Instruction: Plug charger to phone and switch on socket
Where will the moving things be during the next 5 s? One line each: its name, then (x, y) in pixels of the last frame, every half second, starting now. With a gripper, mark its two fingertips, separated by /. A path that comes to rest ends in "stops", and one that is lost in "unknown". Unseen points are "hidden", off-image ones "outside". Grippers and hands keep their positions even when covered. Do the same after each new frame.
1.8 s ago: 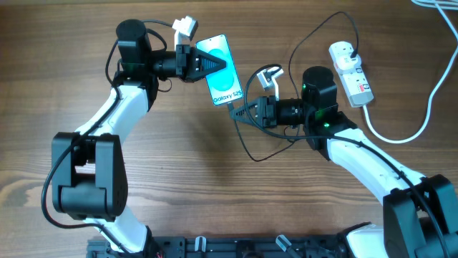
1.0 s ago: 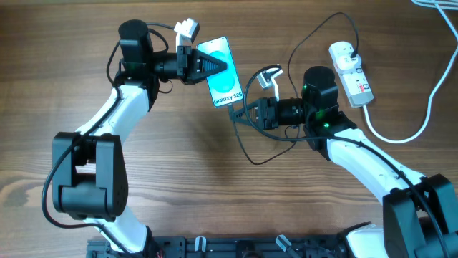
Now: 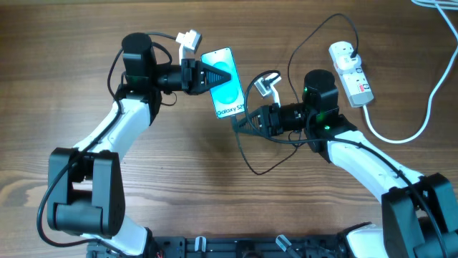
turquoise Galaxy smartphone: (223, 82) (226, 85) (226, 88) (225, 100) (217, 95) (216, 94) (216, 88) (218, 81) (225, 83) stops
robot's left gripper: (231, 79)/(231, 79) (234, 82)/(234, 82) (234, 84)/(234, 84) (231, 95)/(231, 94) (223, 90)/(223, 90) (223, 89)/(223, 89) (223, 79)/(223, 80) (221, 73)/(221, 73) (232, 78)/(232, 78) (227, 77)/(227, 77) (227, 80)/(227, 80)
robot's right gripper: (234, 126)/(234, 126) (234, 128)/(234, 128) (234, 129)/(234, 129) (233, 112)/(234, 113) (232, 114)/(235, 113) (234, 124)/(237, 120) (234, 125)/(238, 122) (234, 125)/(237, 122) (234, 124)/(235, 123) (234, 126)/(236, 125) (234, 128)/(234, 128)

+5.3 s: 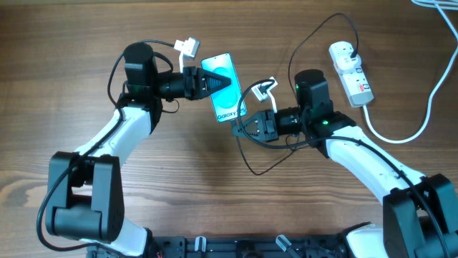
turquoise Galaxy smartphone: (224, 87) (224, 89) (226, 92) (227, 95) (225, 100) (222, 104) (223, 110) (229, 111) (233, 111) (229, 111) (225, 111)
black charging cable: (296, 97) (296, 98) (295, 99) (295, 101) (295, 102) (296, 103) (298, 105) (303, 107) (306, 109) (304, 108) (302, 108)
robot's left gripper: (230, 83)/(230, 83) (230, 85)/(231, 85) (231, 88)/(231, 88) (234, 92)/(235, 92) (238, 101)/(238, 101) (223, 104)/(223, 104) (228, 105)/(228, 105) (248, 83)/(248, 83) (237, 110)/(238, 110) (231, 107)/(232, 106) (227, 108)/(230, 108)
robot's right gripper: (233, 131)/(234, 131) (233, 132)/(233, 132) (233, 134)/(233, 134) (233, 138)/(233, 138) (233, 137)/(233, 136) (232, 128)/(236, 127) (248, 125)/(261, 126) (292, 129)/(317, 128) (297, 136)/(325, 137) (289, 142)/(321, 150) (288, 149)/(318, 164)

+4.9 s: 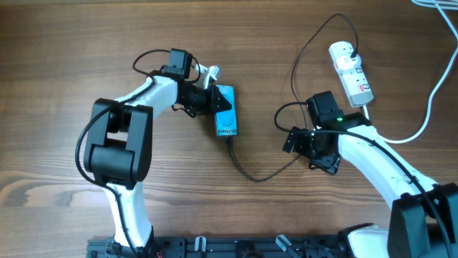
turquoise Galaxy smartphone: (225, 110) (223, 111) (238, 111) stops
robot's left gripper: (229, 108)/(231, 107) (224, 109)/(228, 108) (223, 110)/(229, 109) (206, 111)/(220, 107) (139, 123)/(176, 125) (88, 196)/(136, 192) (86, 201)/(133, 197) (72, 228)/(119, 225) (66, 246)/(112, 242) stops
robot's right gripper: (288, 150)/(319, 165) (288, 147)/(318, 163) (288, 147)/(318, 162) (292, 150)/(313, 161) (319, 137)/(319, 137) (369, 109)/(369, 109) (376, 86)/(377, 86) (375, 67)/(376, 67) (369, 66)/(370, 66) (361, 68)/(361, 68) (358, 70)/(358, 70)

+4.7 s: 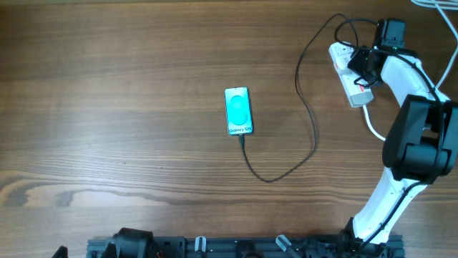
robot's left gripper: (66, 246)/(112, 242) (66, 246)/(112, 242) (66, 246)/(112, 242) (66, 246)/(112, 242) (66, 246)/(112, 242) (53, 207)/(104, 207) (117, 127)/(158, 129) (134, 137)/(170, 138) stops
robot's right gripper: (360, 68)/(361, 68) (359, 71)/(359, 71) (368, 60)/(368, 60) (360, 69)/(360, 69) (352, 77)/(353, 77) (377, 44)/(377, 45) (377, 54)/(377, 55) (396, 64)/(396, 64) (400, 125)/(450, 143) (389, 144)/(439, 161) (346, 115)/(390, 110)

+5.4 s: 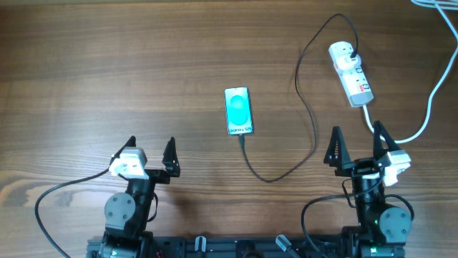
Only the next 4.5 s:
robot's left gripper: (135, 137)/(171, 138) (135, 137)/(171, 138) (135, 137)/(171, 138) (118, 139)/(154, 135) stops
robot's right gripper: (337, 127)/(375, 122) (333, 131)/(369, 131) (333, 131)/(369, 131) (333, 131)/(369, 131) (333, 131)/(369, 131) (333, 131)/(369, 131) (324, 134)/(364, 129) stops

